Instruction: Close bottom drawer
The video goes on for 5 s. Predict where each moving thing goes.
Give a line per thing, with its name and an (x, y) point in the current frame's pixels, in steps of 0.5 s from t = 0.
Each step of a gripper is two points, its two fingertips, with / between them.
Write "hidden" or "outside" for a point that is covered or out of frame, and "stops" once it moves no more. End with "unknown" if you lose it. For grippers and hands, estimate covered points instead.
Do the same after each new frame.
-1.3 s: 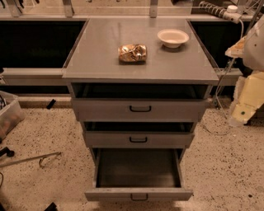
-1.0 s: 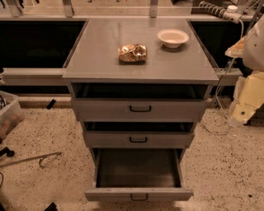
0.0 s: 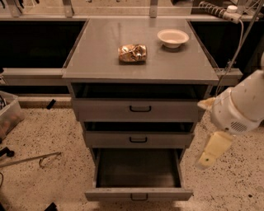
robot gripper with yellow fingers: (198, 104)/(200, 167) (186, 118)/(192, 180) (180, 138)/(184, 196) (175, 157)/(176, 209) (166, 171)/(170, 209) (165, 175)/(170, 209) (160, 180)/(163, 209) (154, 185)/(154, 209) (151, 192)/(149, 209) (152, 196)/(150, 209) (149, 197)/(147, 209)

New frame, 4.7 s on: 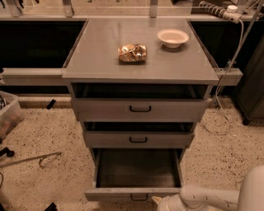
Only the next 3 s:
gray drawer with black handle: (139, 175) (139, 175) (138, 166) (138, 156) (138, 154) (138, 151) (137, 148)
robot gripper with yellow fingers: (152, 198)/(150, 209) (148, 196)/(146, 209) (144, 192)/(141, 209) (142, 186)/(138, 209) (141, 179)/(136, 209) (140, 173)/(134, 202) (138, 164)/(132, 192)

